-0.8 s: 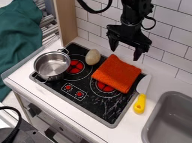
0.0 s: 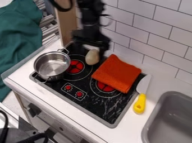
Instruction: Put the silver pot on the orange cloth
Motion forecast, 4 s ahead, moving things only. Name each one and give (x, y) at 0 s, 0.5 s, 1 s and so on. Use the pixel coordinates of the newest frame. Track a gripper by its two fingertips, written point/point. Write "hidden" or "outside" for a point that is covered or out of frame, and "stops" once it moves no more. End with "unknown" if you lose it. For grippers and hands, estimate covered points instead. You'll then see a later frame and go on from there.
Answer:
silver pot: (52, 66) (52, 66) (52, 67) (51, 67) (73, 61) (100, 53) (111, 58) (117, 65) (117, 69)
black robot gripper: (77, 54)/(101, 59) (60, 68)/(82, 67) (60, 73)/(79, 73) (62, 71)/(69, 73) (85, 67)/(90, 69) (115, 62)/(119, 64) (125, 67)/(128, 70) (129, 75)/(132, 77) (127, 78)/(134, 82)

